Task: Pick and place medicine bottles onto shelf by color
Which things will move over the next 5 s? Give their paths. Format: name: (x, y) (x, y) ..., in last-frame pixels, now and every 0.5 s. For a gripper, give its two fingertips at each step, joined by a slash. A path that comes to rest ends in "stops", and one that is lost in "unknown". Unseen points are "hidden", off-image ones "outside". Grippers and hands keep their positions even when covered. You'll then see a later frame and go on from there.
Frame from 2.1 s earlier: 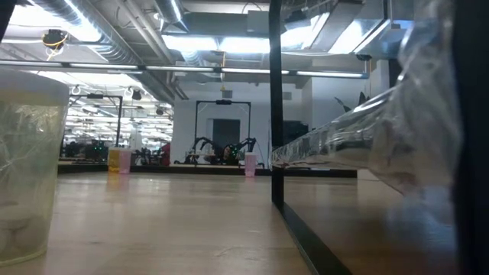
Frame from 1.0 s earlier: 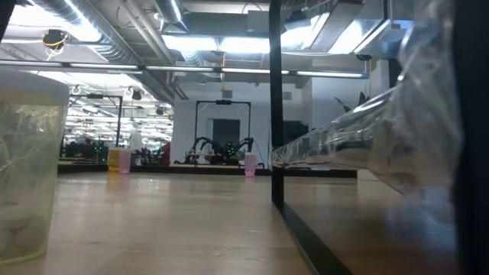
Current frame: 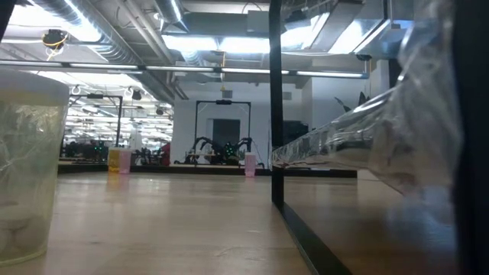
robot's right gripper: outside outside outside outside outside outside outside outside outside/(447, 10) outside outside/(470, 5)

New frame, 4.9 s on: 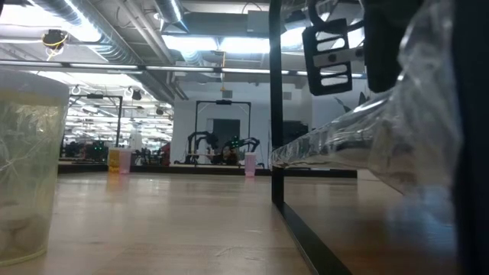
robot's right gripper: outside/(469, 12) outside/(460, 67) outside/(426, 76) outside/(398, 90) outside/(405, 67) outside/(406, 40) outside/(391, 6) outside outside (390, 63)/(341, 82) (406, 67)/(350, 83)

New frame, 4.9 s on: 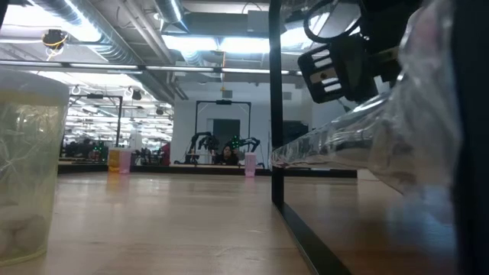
robot's right gripper: (413, 65)/(354, 82) (427, 47)/(358, 68) (479, 6)/(386, 38) (437, 26)/(362, 49) (440, 59)/(363, 76) (458, 43)/(372, 67) (483, 24)/(385, 54) outside outside outside outside

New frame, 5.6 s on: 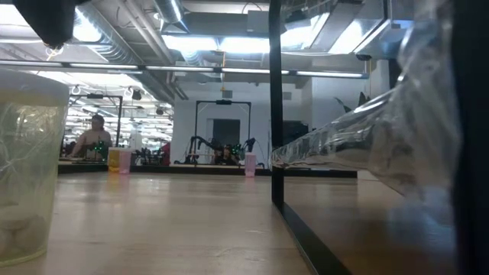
yellow translucent medicine bottle with white cap: (20, 166) (20, 166) (20, 166) (24, 167) (26, 167) (16, 97) (5, 27) hidden hidden (296, 56) (313, 97)
robot's left gripper: (58, 43)/outside (60, 94)/outside (57, 135)/outside (61, 150)/outside (54, 145)/outside (41, 102)/outside outside outside outside (298, 52)/(298, 47) (315, 92)/(317, 89)

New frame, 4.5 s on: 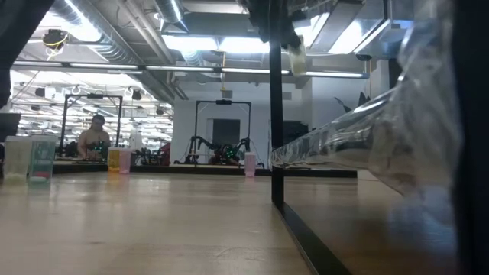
yellow translucent medicine bottle with white cap: (296, 56) (313, 97) (319, 141) (313, 160) (313, 167) (313, 168) (315, 161) (317, 154) (312, 165) stops
robot's left gripper: (298, 52)/(298, 47) (315, 92)/(317, 89) (323, 131)/(326, 130) (318, 148)/(321, 148) (314, 158)/(317, 157) (314, 158)/(317, 157) (315, 151)/(319, 150) (318, 142)/(321, 141) (316, 150)/(319, 149) (312, 161)/(315, 161) (312, 160)/(315, 161)

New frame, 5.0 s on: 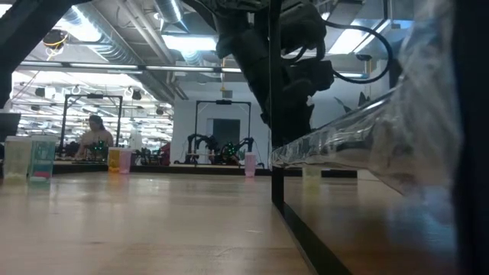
robot's left gripper: (312, 160)/(315, 161) (312, 160)/(316, 161) (309, 156)/(313, 156) (308, 129)/(312, 126) (297, 65)/(300, 61) outside outside outside outside outside outside
robot's right gripper: outside outside outside outside outside (355, 24)/(343, 36) (324, 81)/(317, 87) (320, 101)/(310, 106) (315, 132)/(306, 134) (317, 133)/(306, 137) (317, 154)/(305, 156)

